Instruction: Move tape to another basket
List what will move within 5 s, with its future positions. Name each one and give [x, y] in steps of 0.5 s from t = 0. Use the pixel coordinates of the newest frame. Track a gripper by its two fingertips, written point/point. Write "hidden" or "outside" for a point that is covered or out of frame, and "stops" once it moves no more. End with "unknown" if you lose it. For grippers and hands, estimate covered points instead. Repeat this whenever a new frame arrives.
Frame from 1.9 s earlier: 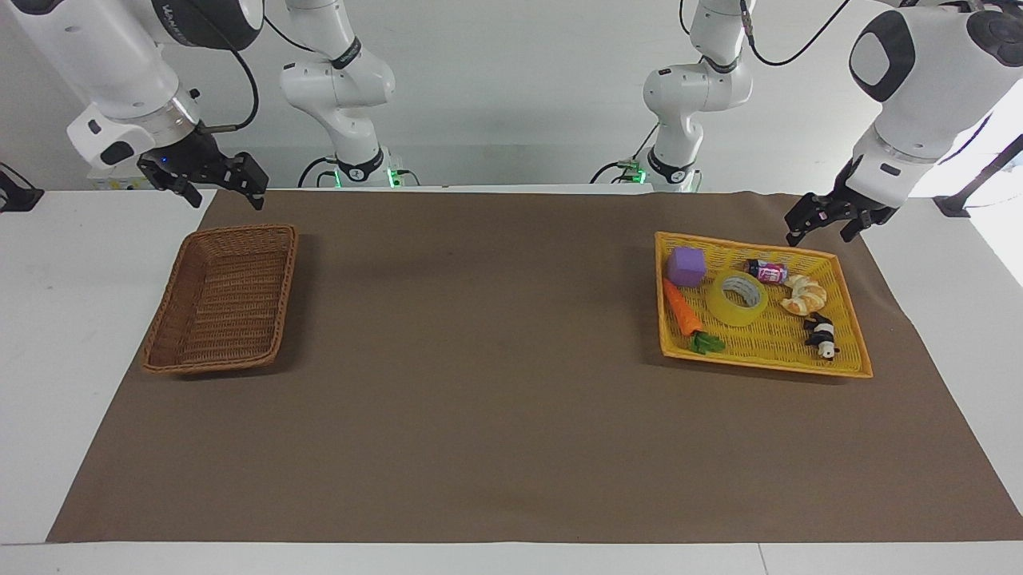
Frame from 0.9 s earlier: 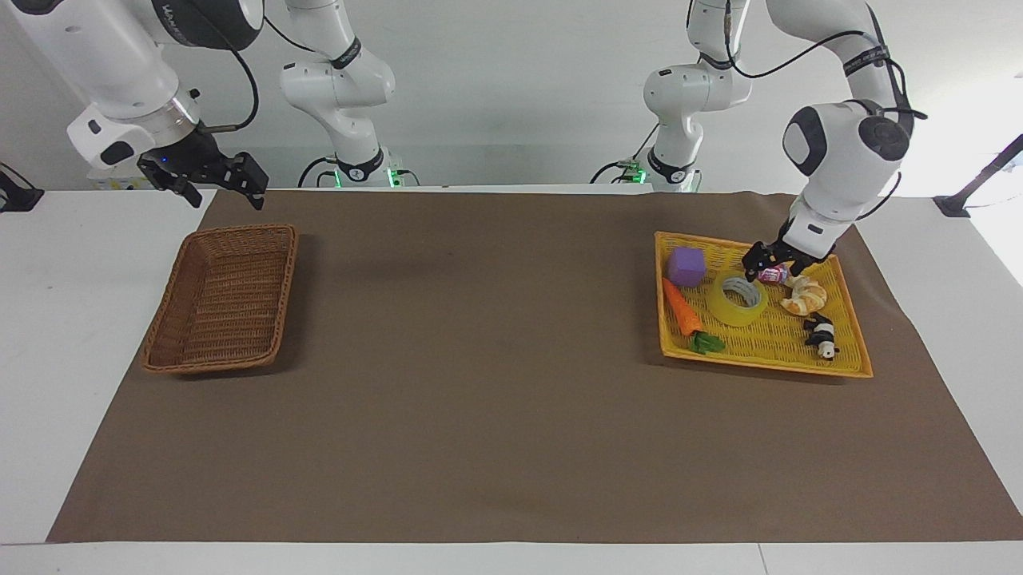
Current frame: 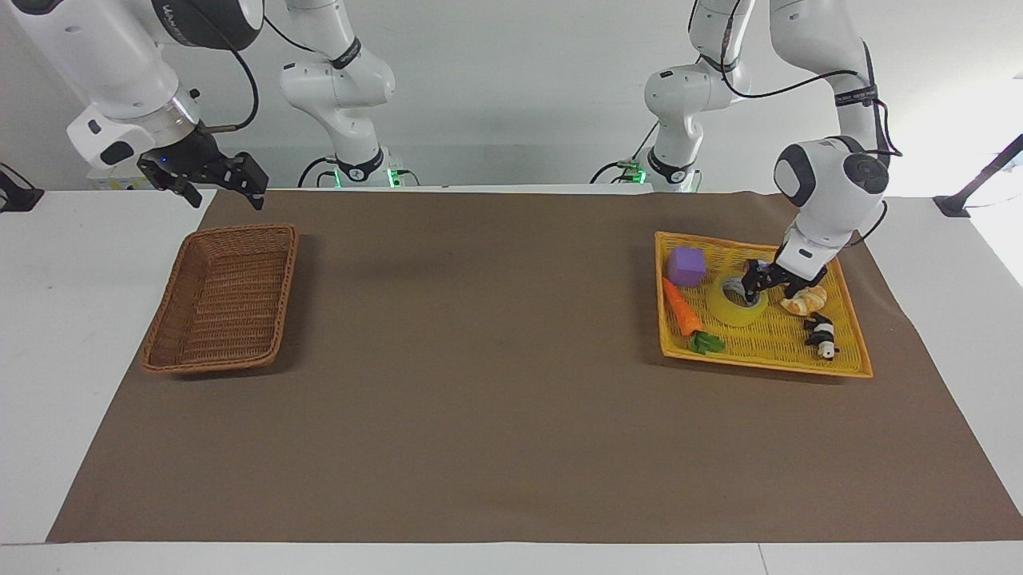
yellow tape roll: [737, 297] [737, 297] [737, 297] [742, 294] [683, 286] [601, 277] [583, 275] stops
robot's left gripper: [750, 299]/[787, 296] [744, 298]/[776, 296] [734, 300]/[756, 299] [750, 302]/[760, 302] [713, 300]/[723, 299] [594, 280]/[604, 280] stops
robot's right gripper: [201, 203]/[258, 205] [200, 203]/[258, 205] [201, 203]/[258, 205] [201, 203]/[258, 205] [200, 203]/[258, 205] [201, 203]/[258, 205] [207, 205]/[264, 203] [314, 235]/[352, 211] [442, 275]/[471, 245] [521, 292]/[551, 268] [544, 285]/[574, 260]

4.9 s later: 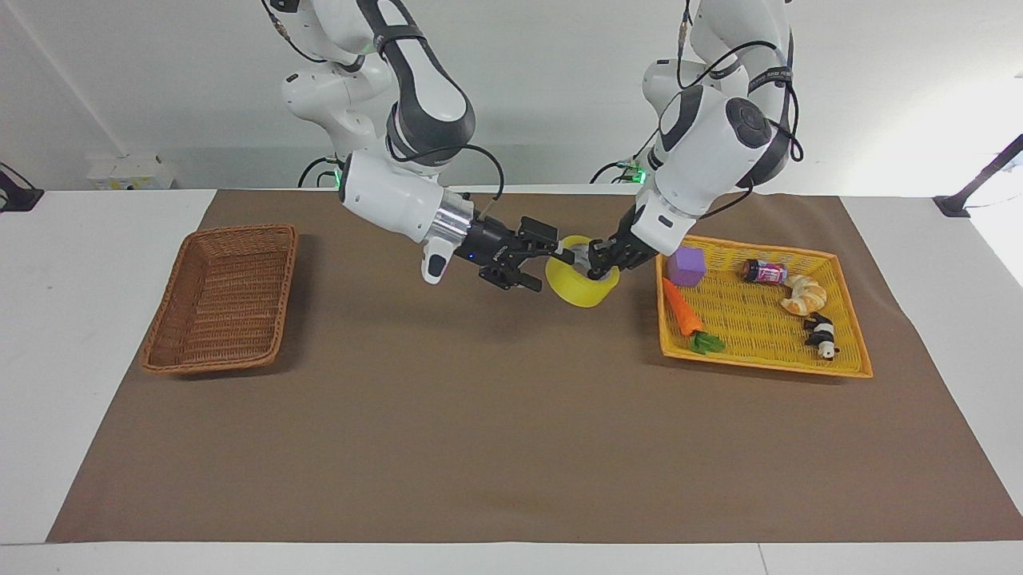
yellow tape roll: [582, 272] [582, 272] [582, 272] [583, 272] [585, 272] [585, 273] [584, 273] [583, 275] [579, 278] [437, 291] [275, 275]
robot's left gripper: [592, 279]/[602, 279] [592, 280]/[602, 279] [593, 279]/[602, 279] [593, 279]/[603, 279] [594, 280]/[603, 279] [595, 280]/[604, 279] [593, 280]/[606, 279] [605, 268]/[644, 267] [720, 277]/[758, 276] [785, 251]/[836, 253] [823, 232]/[880, 231]
robot's right gripper: [542, 286]/[572, 261] [545, 284]/[575, 259] [547, 284]/[576, 260] [554, 280]/[583, 256] [557, 280]/[584, 257] [562, 279]/[580, 265] [561, 280]/[579, 266] [560, 281]/[578, 267] [557, 283]/[574, 269] [428, 302]/[441, 288] [245, 281]/[255, 269]

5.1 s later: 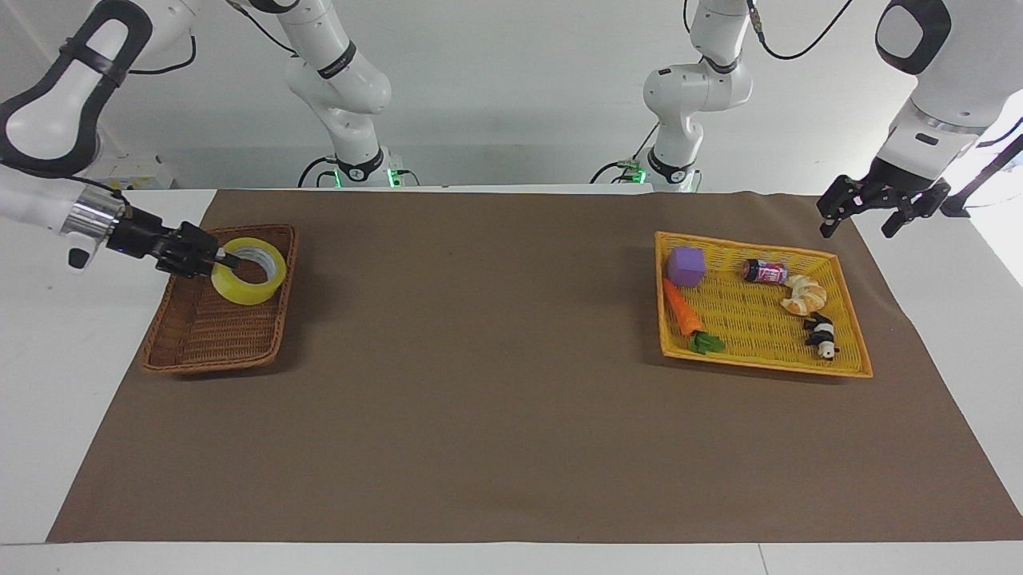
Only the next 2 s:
yellow tape roll: [248, 272] [238, 277] [239, 279] [235, 287] [233, 289]
robot's right gripper: [226, 275]/[236, 264] [215, 281]/[225, 270] [221, 287]/[232, 275] [202, 289]/[224, 266] [177, 268]/[218, 251]

